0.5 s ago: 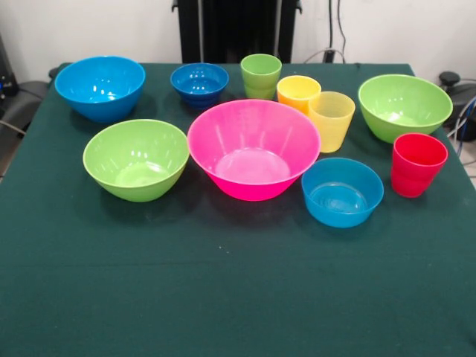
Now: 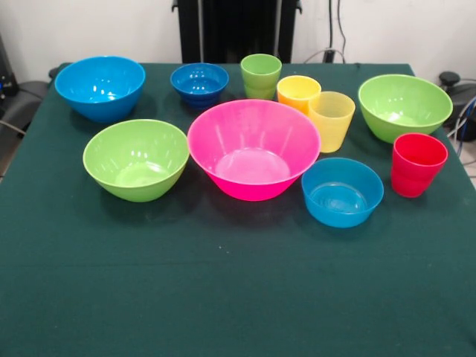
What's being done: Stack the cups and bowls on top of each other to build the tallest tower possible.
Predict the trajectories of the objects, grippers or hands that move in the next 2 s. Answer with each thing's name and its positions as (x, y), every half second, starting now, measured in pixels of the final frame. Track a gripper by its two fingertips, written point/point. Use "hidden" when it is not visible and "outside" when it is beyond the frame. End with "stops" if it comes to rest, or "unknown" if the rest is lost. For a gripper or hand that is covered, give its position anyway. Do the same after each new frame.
gripper: outside outside outside outside (362, 18)/(333, 19)

